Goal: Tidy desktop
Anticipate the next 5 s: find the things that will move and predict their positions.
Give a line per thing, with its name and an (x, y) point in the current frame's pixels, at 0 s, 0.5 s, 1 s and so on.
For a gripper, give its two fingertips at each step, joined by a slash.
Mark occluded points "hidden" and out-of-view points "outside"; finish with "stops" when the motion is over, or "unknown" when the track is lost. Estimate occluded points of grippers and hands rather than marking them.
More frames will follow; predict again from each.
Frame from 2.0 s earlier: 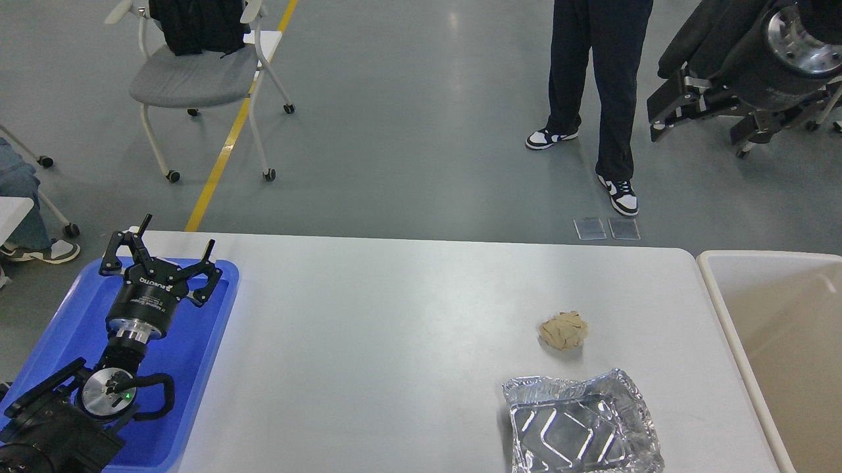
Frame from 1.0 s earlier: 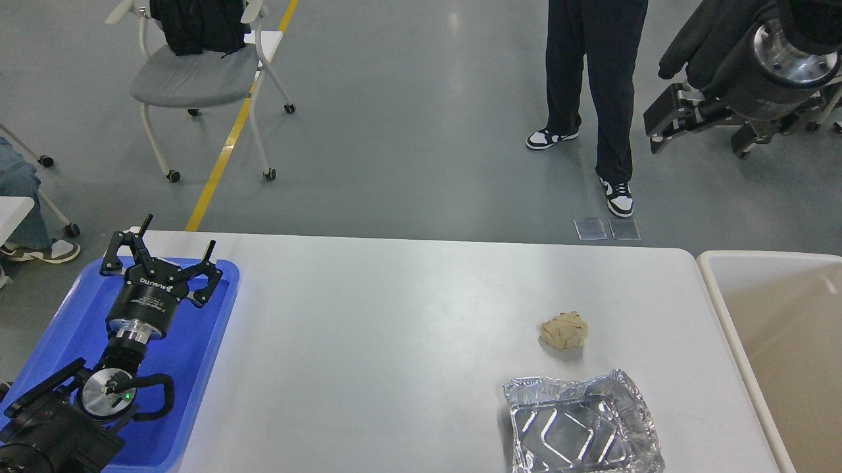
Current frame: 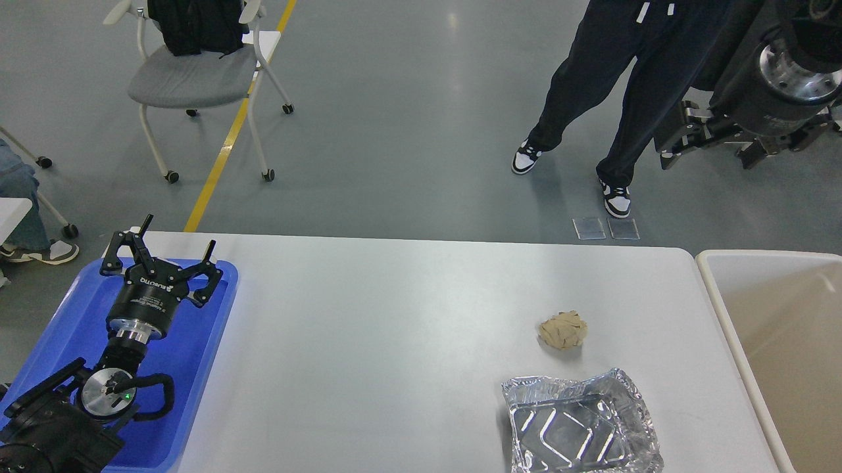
aluminum foil tray: (581, 428) (581, 428) (581, 428) (581, 428) (581, 428) (581, 428) (581, 428) (581, 428) (581, 428) (582, 428) (603, 422)
robot's right gripper: (648, 152)/(721, 151) (633, 207)/(703, 209) (619, 320)/(685, 316) (616, 378)/(679, 370) (608, 378)/(668, 378) (600, 401)/(659, 405) (591, 395)/(647, 401) (587, 401)/(638, 397) (598, 409)/(648, 401) (624, 411)/(624, 411) (632, 423)/(632, 423)

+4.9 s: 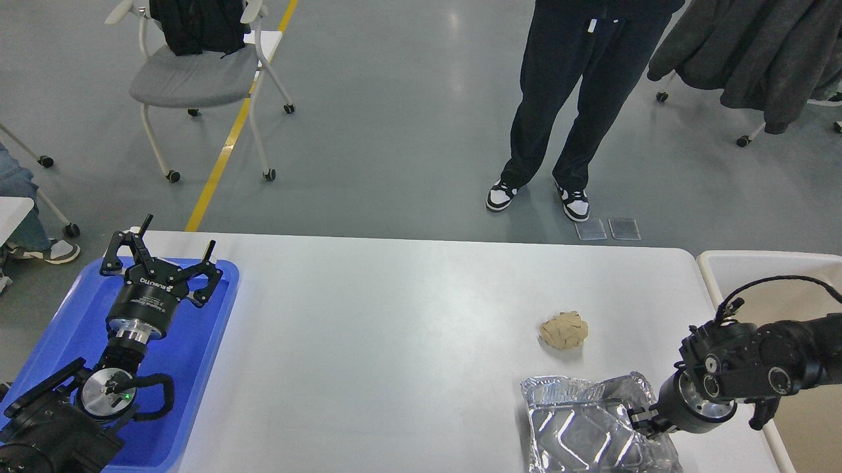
aluminum foil tray: (599, 430) (620, 395) (642, 361) (653, 309) (656, 261) (668, 250) (754, 232) (807, 243) (818, 288) (818, 320) (810, 332)
robot's right gripper: (632, 422)/(632, 422) (641, 408)/(641, 408) (681, 344)/(681, 344) (705, 265)/(705, 265) (699, 221)/(699, 221) (718, 213)/(718, 213) (822, 225)/(822, 225) outside outside outside outside

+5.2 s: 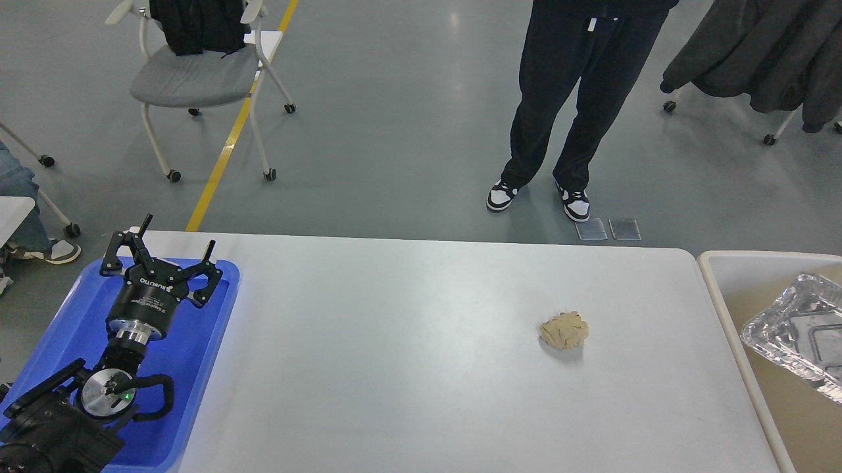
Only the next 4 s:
robot's right gripper: outside outside outside outside outside (836, 270)/outside (781, 235)/outside (701, 212)/(774, 213) (649, 185)/(722, 179)

